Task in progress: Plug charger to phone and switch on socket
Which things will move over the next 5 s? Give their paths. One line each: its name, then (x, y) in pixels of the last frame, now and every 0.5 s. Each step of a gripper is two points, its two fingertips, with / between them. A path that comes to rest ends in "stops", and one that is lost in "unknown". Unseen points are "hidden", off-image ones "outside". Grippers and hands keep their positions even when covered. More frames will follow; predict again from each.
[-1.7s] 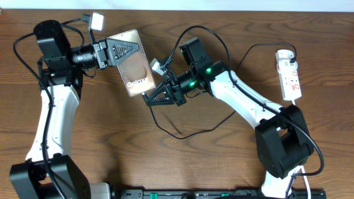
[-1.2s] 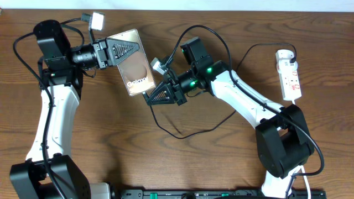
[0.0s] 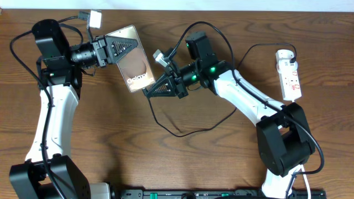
Galaxy smartphone: (131, 59) (130, 60) (129, 66) (126, 76) (132, 90) (136, 97) (137, 102) (138, 105) stops
black charger cable: (233, 112) (233, 112) (234, 111) (234, 110) (238, 112) (241, 113) (242, 113) (243, 114) (244, 114) stops
robot's left gripper: (136, 43)/(136, 43) (136, 43)/(136, 43) (125, 43)/(125, 43) (119, 60)/(120, 60) (131, 77)/(132, 77) (135, 87)/(136, 86) (136, 93)/(137, 93) (136, 94)/(139, 90) (136, 97)/(142, 89) (132, 100)/(140, 90) (130, 104)/(138, 94)
robot's right gripper: (149, 93)/(149, 93) (152, 93)/(150, 89) (153, 95)/(151, 84) (176, 84)/(193, 82) (183, 84)/(202, 82) stops

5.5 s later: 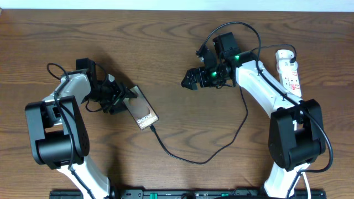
robot's left gripper: (126, 107)/(135, 97) (124, 110)/(133, 99) (99, 102)/(113, 91) (86, 94)/(107, 82) stops
robot's right gripper: (183, 84)/(202, 82) (183, 84)/(202, 82) (184, 85)/(204, 83) (225, 65)/(251, 67) (298, 55)/(332, 67) (309, 55)/(340, 64) (287, 68)/(309, 72) (282, 70)/(302, 73) (278, 65)/(299, 67) (279, 65)/(301, 67) (276, 69)/(297, 72)

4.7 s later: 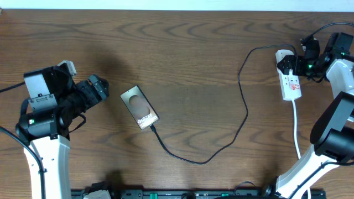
robot's right gripper: (279, 65)/(301, 67) (276, 69)/(296, 72) (276, 68)/(296, 72) (276, 68)/(296, 72) (276, 69)/(297, 74) (275, 70)/(297, 73) (273, 67)/(294, 70) stops

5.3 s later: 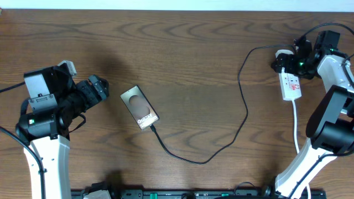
robot's left gripper: (86, 94)/(107, 82) (86, 94)/(107, 82) (86, 94)/(107, 82) (86, 94)/(107, 82) (86, 94)/(107, 82) (86, 94)/(107, 82) (86, 94)/(107, 82) (86, 94)/(107, 82) (85, 99)/(112, 91) (87, 100)/(114, 99) (94, 115)/(118, 111)
robot's right gripper: (272, 66)/(293, 71) (272, 66)/(293, 71) (273, 68)/(295, 74) (272, 67)/(293, 74) (272, 67)/(293, 74) (295, 51)/(320, 63) (302, 46)/(328, 59) stops

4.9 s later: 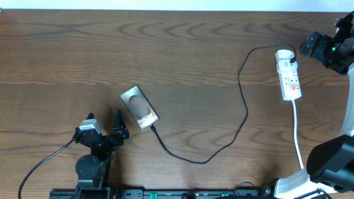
robot's right gripper: (302, 47)/(328, 60) (302, 47)/(328, 60) (302, 47)/(328, 60) (303, 49)/(330, 62) (268, 36)/(297, 41) (265, 82)/(295, 86) (257, 112)/(286, 114) stops

